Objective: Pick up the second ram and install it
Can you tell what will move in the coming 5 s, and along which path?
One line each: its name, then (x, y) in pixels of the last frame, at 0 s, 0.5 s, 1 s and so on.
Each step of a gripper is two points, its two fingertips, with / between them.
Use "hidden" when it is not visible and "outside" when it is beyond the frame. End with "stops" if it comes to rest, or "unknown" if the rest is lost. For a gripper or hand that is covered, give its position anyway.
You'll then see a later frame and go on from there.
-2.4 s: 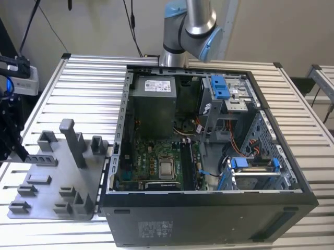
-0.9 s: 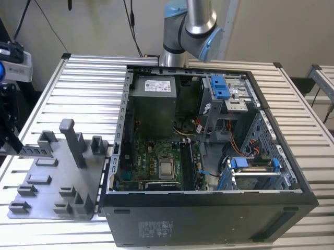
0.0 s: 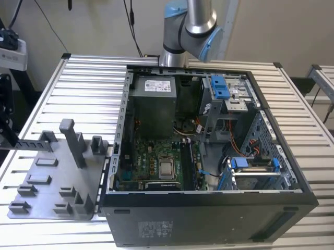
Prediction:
RAM stick: (22, 145) (17, 141) (13, 137) (10, 133) (7, 128) (4, 124) (3, 123) (5, 123) (10, 122) (19, 122) (28, 122)
robot gripper: (15, 144)/(17, 141) (10, 141)/(12, 137) (6, 137)/(9, 134) (3, 133)/(5, 129) outside outside outside outside (4, 122)/(7, 119) (13, 122)/(16, 119) (23, 122)/(25, 119)

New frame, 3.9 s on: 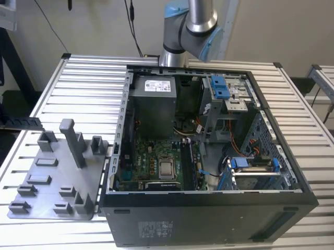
RAM stick: (8, 122) (17, 122) (26, 122) (36, 122) (45, 122) (56, 122) (67, 122) (77, 122) (87, 122) (96, 122) (105, 122)
robot gripper: (2, 122)/(5, 119) (11, 122)/(14, 119) (21, 122)/(23, 119) (30, 122)/(32, 119) (40, 122)/(42, 119) (51, 122)/(53, 119) (62, 122)/(64, 119) (72, 122)/(74, 119) (83, 122)/(84, 119) (92, 122)/(94, 119) (102, 122)/(103, 119)

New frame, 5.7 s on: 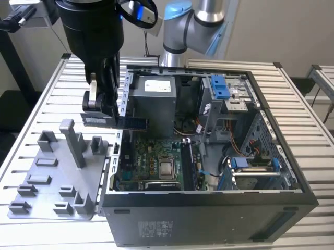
RAM stick: (115, 122) (126, 122) (137, 122) (148, 122) (159, 122) (170, 122) (181, 122) (188, 122) (196, 122) (204, 122) (206, 120)
robot gripper: (111, 122)/(112, 119) (123, 122)/(124, 119) (134, 122)/(135, 119) (146, 122)/(147, 119) (159, 122)/(159, 119) (171, 122)/(171, 119) (182, 122)/(182, 119) (190, 122)/(190, 119) (198, 122)/(198, 118) (207, 121)/(206, 118) (210, 120)/(208, 117)

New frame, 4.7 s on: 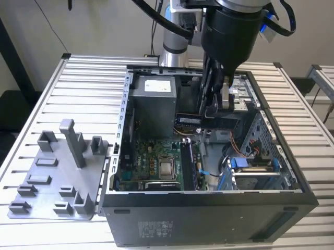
RAM stick: (207, 122) (206, 119) (205, 116) (205, 112) (204, 108) (203, 104) (202, 102) (202, 102) (202, 101) (202, 99) (201, 96)
robot gripper: (210, 121)/(209, 118) (209, 119)/(208, 115) (209, 116)/(208, 113) (208, 112)/(207, 109) (207, 108)/(206, 105) (206, 104)/(205, 101) (205, 101)/(204, 99) (205, 101)/(204, 98) (205, 100)/(204, 97) (204, 98)/(203, 96) (204, 95)/(203, 93)

